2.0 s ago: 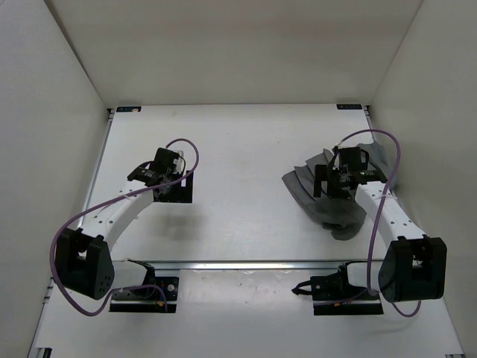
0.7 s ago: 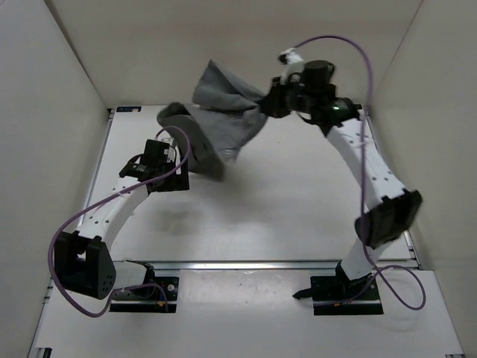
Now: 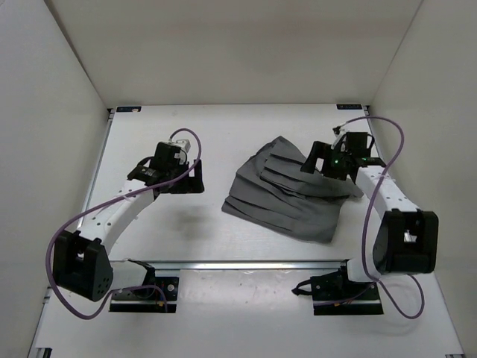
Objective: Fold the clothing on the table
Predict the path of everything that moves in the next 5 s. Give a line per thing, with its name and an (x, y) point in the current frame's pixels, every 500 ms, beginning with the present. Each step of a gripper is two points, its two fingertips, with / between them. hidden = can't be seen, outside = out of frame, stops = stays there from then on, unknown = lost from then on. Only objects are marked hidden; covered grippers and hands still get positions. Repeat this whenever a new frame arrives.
grey pleated skirt: (287, 192) (285, 192) (283, 192) (280, 191) (277, 191) (278, 191) (272, 187) (231, 186) stops
robot's left gripper: (180, 189)/(204, 188) (216, 191)/(235, 193) (221, 189)/(239, 190) (194, 186)/(214, 185) (222, 193)/(242, 195) (249, 208)/(262, 212) (234, 196)/(244, 197) (190, 189)/(201, 187) (199, 193)/(219, 189) (203, 217)/(221, 211) (210, 219)/(228, 213)
robot's right gripper: (303, 168)/(323, 173) (311, 188)/(311, 188) (277, 208)/(277, 208) (221, 172)/(221, 172) (279, 130)/(296, 128) (303, 172)/(323, 173) (303, 169)/(323, 170) (293, 173)/(313, 172) (272, 204)/(291, 195) (285, 224)/(301, 215) (291, 218)/(294, 216)

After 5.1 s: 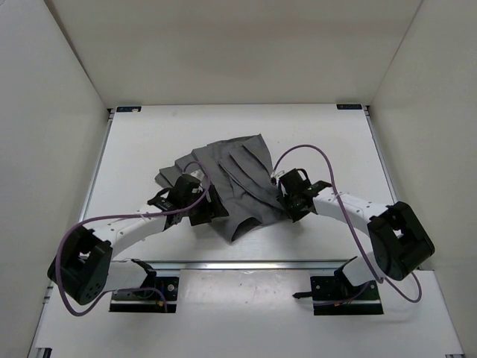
grey pleated skirt: (228, 185) (216, 178) (216, 178) (217, 173) (221, 161) (248, 109) (252, 135) (240, 156) (244, 133) (247, 166) (239, 184)
robot's left gripper: (212, 220)/(229, 214) (209, 232)/(229, 223) (213, 231)/(228, 219) (218, 228)/(218, 228) (201, 201)/(202, 201) (201, 136)/(202, 135) (207, 135)/(208, 135) (202, 190)/(203, 190) (199, 81)/(201, 81) (202, 214)/(203, 214) (196, 209)/(197, 209)
robot's right gripper: (291, 217)/(293, 216) (267, 196)/(267, 196) (263, 195)/(263, 195) (271, 187)/(271, 187) (280, 184)/(280, 184) (276, 123)/(277, 123) (301, 157)/(301, 158) (291, 208)/(291, 208) (314, 96)/(314, 96) (292, 221)/(292, 221) (286, 215)/(294, 219)

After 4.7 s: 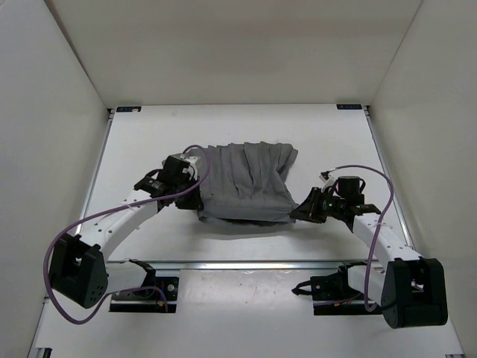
grey pleated skirt: (241, 183) (238, 185) (235, 186) (239, 165) (246, 132) (247, 158) (239, 183) (235, 180) (235, 204) (233, 219) (238, 172)
robot's left gripper: (201, 206)/(202, 206) (196, 210)/(197, 210) (196, 218)/(197, 218) (195, 201)/(196, 201) (191, 68)/(192, 69) (194, 219)/(195, 219) (193, 206)/(194, 206) (200, 94)/(201, 94) (202, 169)/(203, 169) (194, 198)/(195, 198) (201, 155)/(202, 155)
robot's right gripper: (292, 214)/(292, 215) (280, 219)/(293, 223) (278, 227)/(285, 228) (280, 194)/(280, 194) (317, 93)/(317, 93) (288, 230)/(288, 230) (288, 205)/(288, 205) (299, 93)/(299, 93) (295, 178)/(295, 178) (293, 202)/(293, 202) (293, 169)/(293, 169)

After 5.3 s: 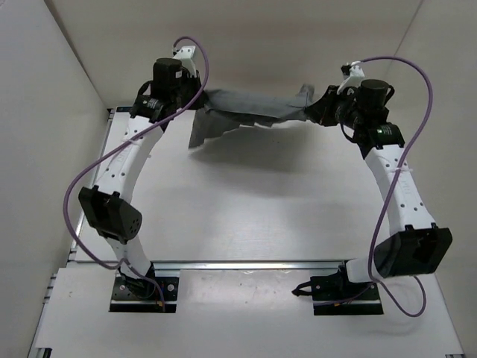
grey pleated skirt: (248, 110) (252, 183) (243, 214) (239, 211) (238, 210) (237, 209) (236, 209) (236, 209) (235, 207) (239, 201) (242, 193)
robot's left gripper: (205, 95)/(206, 95) (201, 202)/(202, 202) (199, 201)/(200, 201) (188, 169)/(210, 166) (205, 196)/(205, 196) (210, 182)/(210, 182) (204, 171)/(208, 170) (197, 200)/(202, 200) (195, 207)/(195, 207) (201, 206)/(201, 206) (246, 202)/(246, 202)
robot's right gripper: (308, 110)/(308, 110) (296, 201)/(297, 201) (290, 209)/(290, 209) (288, 189)/(299, 193) (290, 220)/(293, 221) (289, 221)/(296, 223) (293, 224)/(308, 231) (283, 225)/(305, 232) (284, 226)/(299, 230) (294, 214)/(294, 214) (270, 168)/(270, 168)

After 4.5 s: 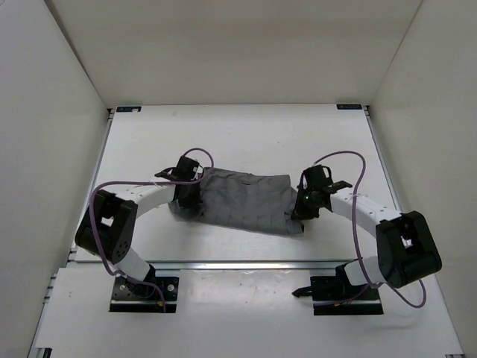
grey pleated skirt: (238, 201) (242, 193) (244, 187) (243, 189) (239, 191) (236, 194) (239, 195) (237, 195) (237, 195) (233, 196) (233, 196)
robot's left gripper: (200, 207)/(200, 207) (244, 202)/(244, 202) (249, 202)/(249, 202) (226, 194)/(226, 194) (221, 209)/(221, 209) (225, 205)/(225, 205) (214, 201)/(214, 201) (221, 186)/(221, 186) (235, 205)/(235, 205) (208, 190)/(208, 190) (207, 185)/(212, 185)
robot's right gripper: (293, 217)/(293, 217) (275, 168)/(275, 168) (242, 187)/(242, 187) (249, 193)/(249, 193) (238, 193)/(238, 193) (222, 207)/(222, 207) (221, 178)/(233, 172) (256, 190)/(256, 190) (251, 188)/(251, 188) (259, 181)/(259, 181) (262, 180)/(262, 180)

